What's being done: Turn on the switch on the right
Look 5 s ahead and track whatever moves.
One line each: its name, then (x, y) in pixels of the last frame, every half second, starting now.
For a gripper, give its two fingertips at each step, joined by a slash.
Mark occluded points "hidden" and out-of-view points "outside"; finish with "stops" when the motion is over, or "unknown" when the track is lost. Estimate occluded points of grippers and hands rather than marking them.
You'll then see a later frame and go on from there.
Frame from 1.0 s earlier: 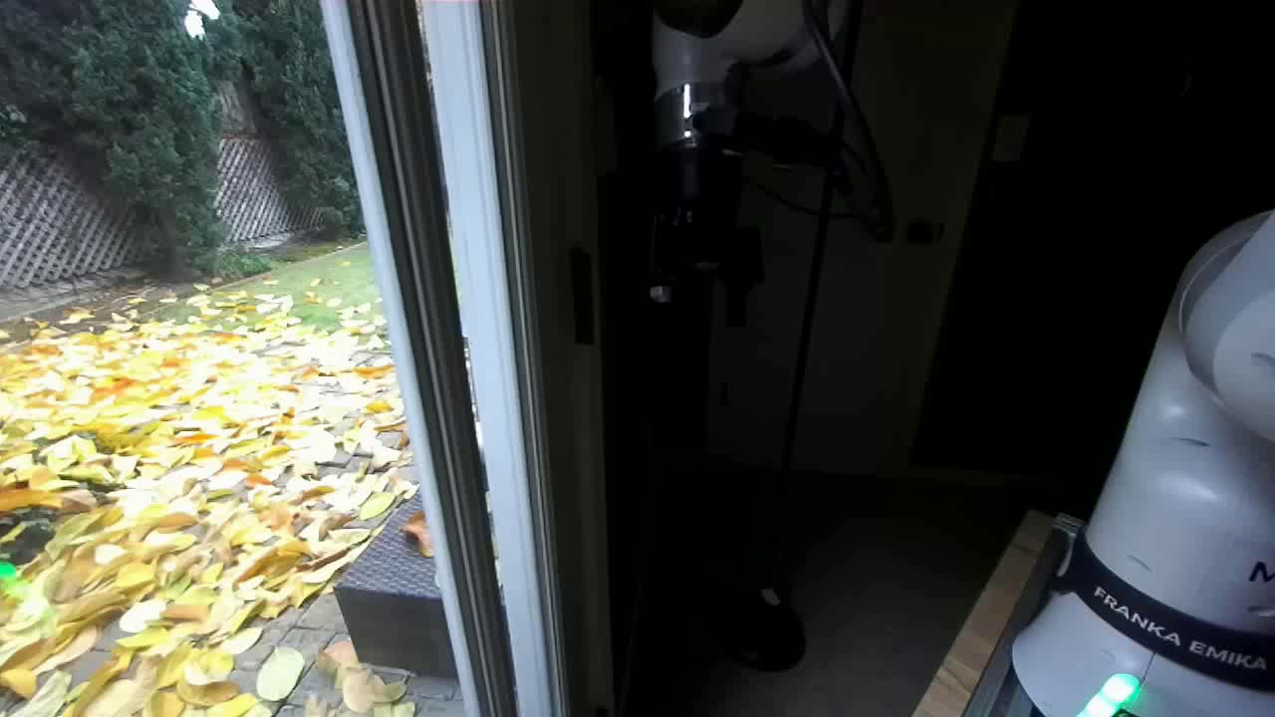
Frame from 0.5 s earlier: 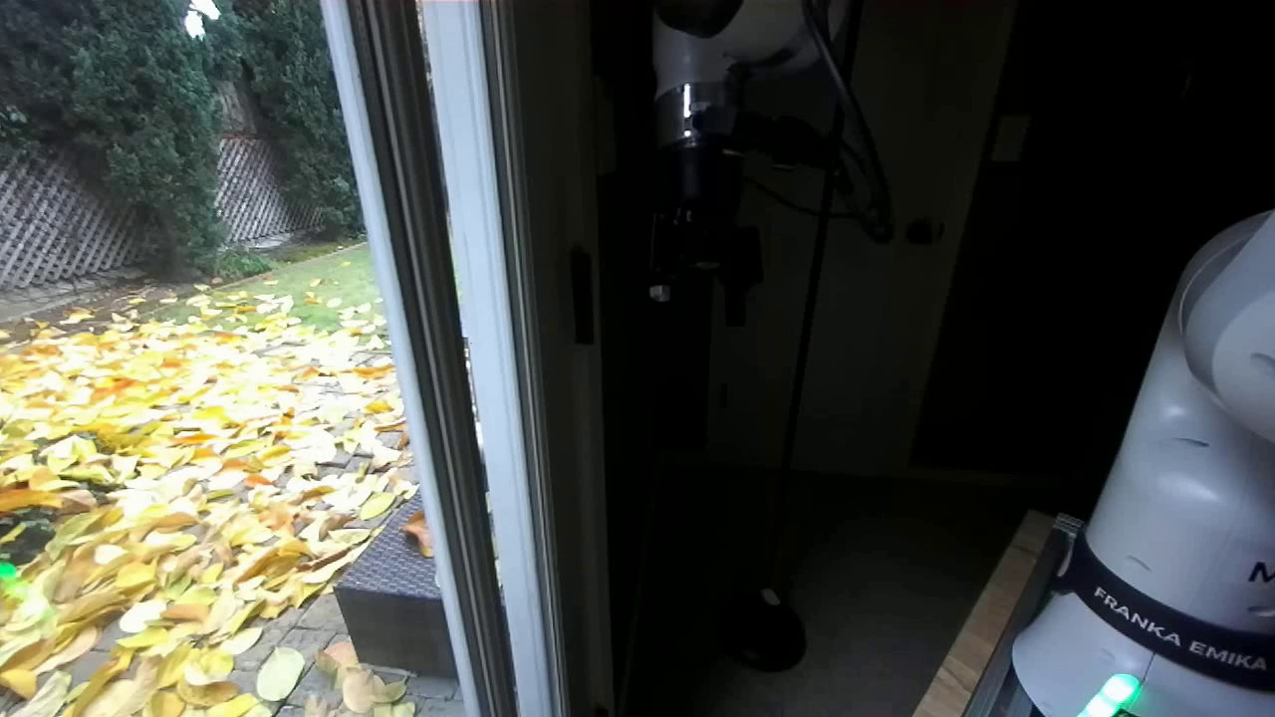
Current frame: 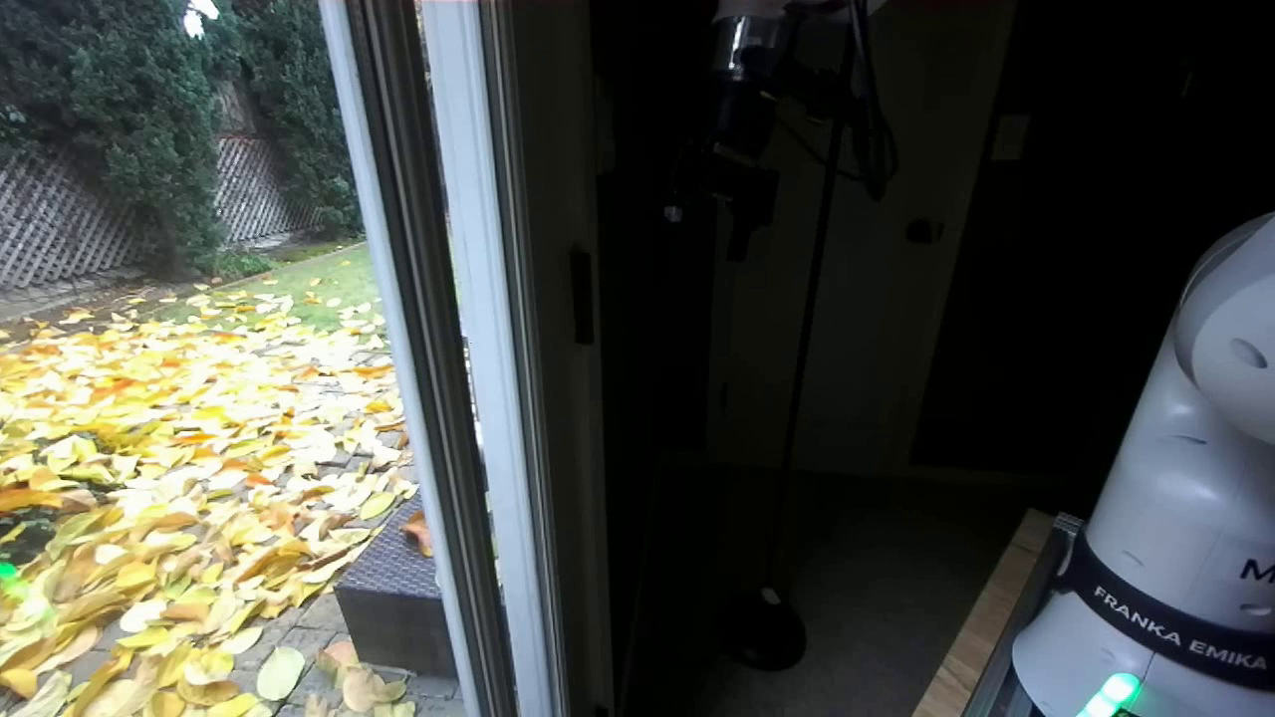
black robot gripper: (667, 239)/(735, 257) (684, 153)/(718, 180) (655, 140)/(674, 161) (626, 139)/(635, 152) (614, 139)/(620, 149) (614, 141)/(620, 149) (614, 144)/(620, 152) (614, 148)/(618, 156) (621, 150)/(626, 158) (641, 152)/(646, 160) (644, 143)/(650, 151)

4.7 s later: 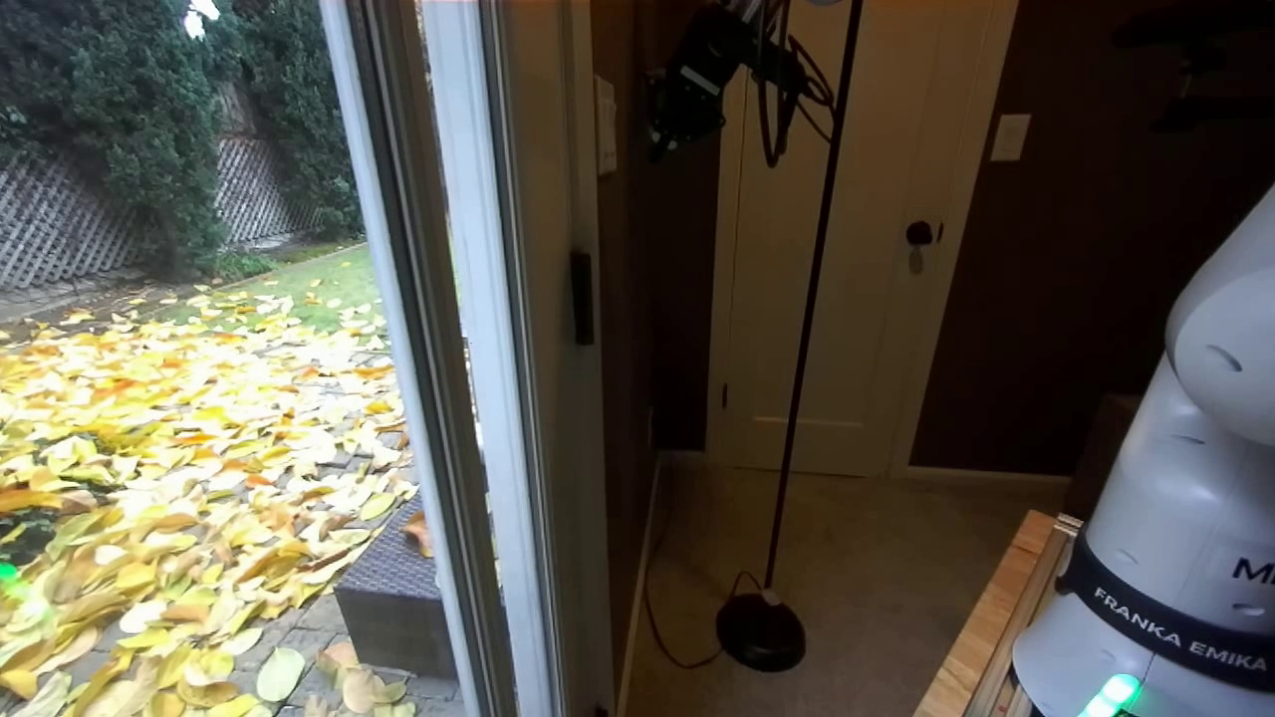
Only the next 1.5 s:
black robot gripper: (649, 153)/(655, 161) (640, 133)/(645, 141) (661, 106)/(698, 120) (695, 58)/(756, 67)

